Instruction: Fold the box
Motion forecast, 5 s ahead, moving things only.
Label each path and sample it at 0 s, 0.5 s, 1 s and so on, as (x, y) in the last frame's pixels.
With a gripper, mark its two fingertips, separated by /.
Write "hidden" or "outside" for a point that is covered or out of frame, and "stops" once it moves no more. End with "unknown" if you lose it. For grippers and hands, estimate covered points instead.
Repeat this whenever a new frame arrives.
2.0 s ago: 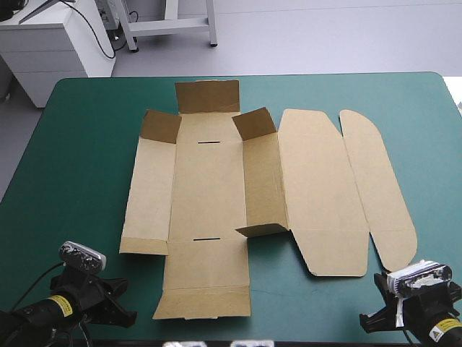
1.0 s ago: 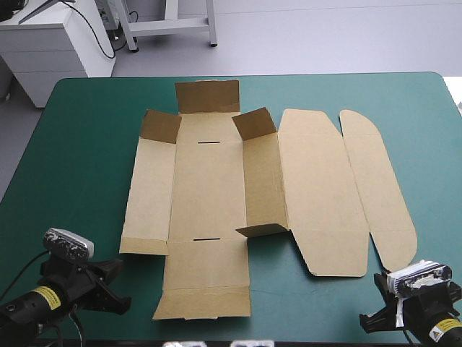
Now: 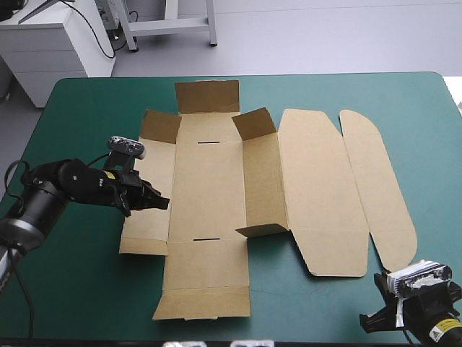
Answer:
brown cardboard box: (258, 197) (258, 197) (258, 197) (258, 197) (259, 197) (263, 197) (289, 204) (281, 224) (283, 230) (271, 236) (263, 244)
left gripper: (157, 191)/(160, 194) (136, 193)/(136, 198) (115, 194)/(111, 201) (128, 202)/(122, 210) (154, 210)/(150, 215) (160, 207)/(159, 209) (178, 169)/(176, 169) (211, 155)/(210, 152) (224, 147)/(222, 144) (223, 148)/(222, 144) (227, 151)/(226, 147)

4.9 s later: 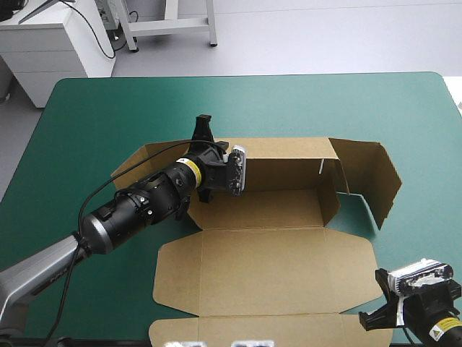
brown cardboard box: (263, 244) (263, 244) (263, 244) (263, 244) (263, 244) (261, 244) (259, 244) (257, 244) (255, 244) (253, 245) (250, 247)
right gripper: (376, 273)/(380, 270) (377, 268)/(381, 265) (384, 229)/(388, 225) (368, 170)/(370, 166) (355, 125)/(357, 121) (350, 139)/(352, 135) (345, 155)/(347, 151) (337, 173)/(340, 169) (331, 189)/(334, 184) (321, 202)/(323, 198) (308, 215)/(311, 212)

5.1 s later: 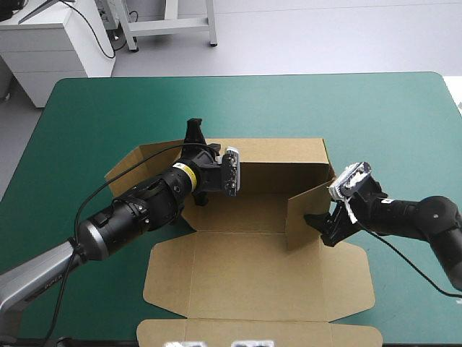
brown cardboard box: (250, 247) (250, 248) (250, 248) (250, 249) (250, 249) (252, 250) (253, 251) (253, 252) (253, 252) (252, 246) (261, 245)
left gripper: (219, 151)/(219, 147) (222, 153)/(221, 148) (224, 153)/(223, 148) (220, 167)/(222, 151) (217, 182)/(220, 154) (206, 196)/(202, 153) (193, 211)/(181, 153) (166, 190)/(145, 143) (113, 157)/(107, 139) (105, 153)/(100, 139) (105, 147)/(102, 136)
right gripper: (305, 218)/(308, 215) (299, 210)/(305, 209) (313, 196)/(331, 194) (315, 195)/(330, 193) (317, 193)/(329, 192) (317, 194)/(329, 192) (317, 194)/(329, 192) (317, 194)/(328, 192) (318, 194)/(329, 192) (328, 196)/(337, 194) (328, 189)/(337, 187)

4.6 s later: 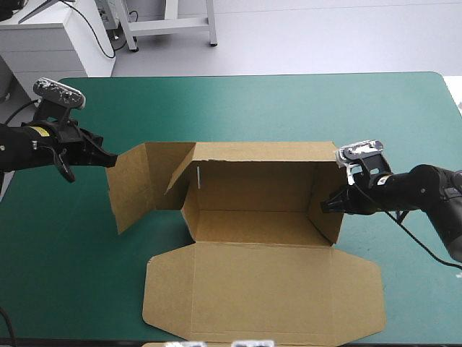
brown cardboard box: (252, 245) (263, 245) (274, 245) (279, 250) (279, 250) (279, 250) (279, 250) (280, 251) (284, 255) (290, 240) (297, 225)
left gripper: (105, 153)/(100, 139) (105, 146)/(102, 135) (105, 138)/(104, 132) (105, 135)/(105, 131) (105, 135)/(105, 131) (105, 135)/(105, 130) (108, 135)/(107, 130) (110, 137)/(110, 132) (115, 146)/(115, 141) (125, 157)/(124, 153) (134, 169)/(134, 165)
right gripper: (330, 197)/(339, 194) (328, 187)/(337, 185) (326, 178)/(335, 176) (318, 177)/(331, 174) (316, 176)/(339, 171) (316, 172)/(337, 167) (314, 181)/(335, 175) (313, 187)/(327, 182) (319, 182)/(327, 179) (339, 167)/(348, 164) (360, 151)/(368, 149)

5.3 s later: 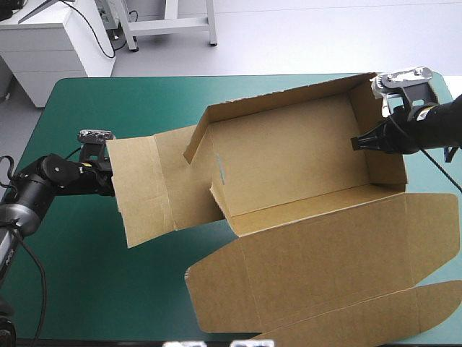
brown cardboard box: (301, 215) (302, 205) (300, 192) (293, 185) (287, 180) (280, 176) (274, 173) (273, 175) (271, 184) (268, 218) (263, 239)
left gripper: (141, 177)/(140, 173) (173, 168)/(173, 165) (189, 144)/(189, 140) (195, 136)/(194, 131) (199, 134)/(198, 129) (204, 134)/(204, 128) (215, 122)/(216, 117) (218, 122)/(219, 117) (203, 126)/(191, 127) (205, 143)/(195, 142) (201, 166)/(196, 164)
right gripper: (374, 141)/(382, 139) (371, 136)/(379, 134) (366, 129)/(374, 128) (361, 124)/(369, 123) (354, 122)/(362, 120) (347, 120)/(355, 119) (344, 118)/(352, 117) (342, 119)/(350, 118) (342, 128)/(350, 128) (334, 151)/(342, 151) (322, 172)/(329, 171)

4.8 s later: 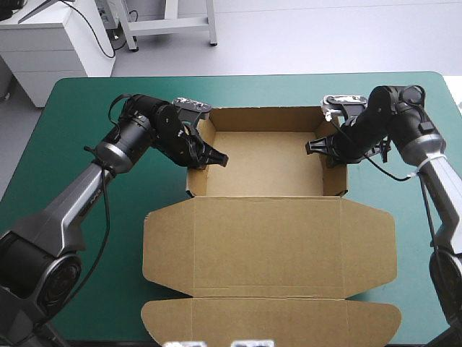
brown cardboard box: (269, 235) (256, 244) (263, 244) (267, 247) (267, 247) (267, 247) (267, 247) (266, 248) (272, 250) (312, 239) (373, 209)
left gripper: (204, 158)/(198, 157) (198, 176)/(193, 174) (203, 179)/(193, 178) (207, 181)/(184, 173) (200, 164)/(183, 165) (165, 170)/(159, 168) (133, 229)/(131, 224) (128, 263)/(126, 258) (126, 281)/(124, 277) (128, 276)/(125, 273) (128, 276)/(125, 273)
right gripper: (328, 165)/(336, 164) (313, 181)/(320, 181) (314, 180)/(322, 179) (301, 186)/(333, 177) (304, 179)/(336, 169) (304, 174)/(335, 165) (301, 175)/(332, 166) (303, 177)/(324, 172) (307, 177)/(318, 175) (349, 161)/(356, 160) (422, 137)/(430, 137)

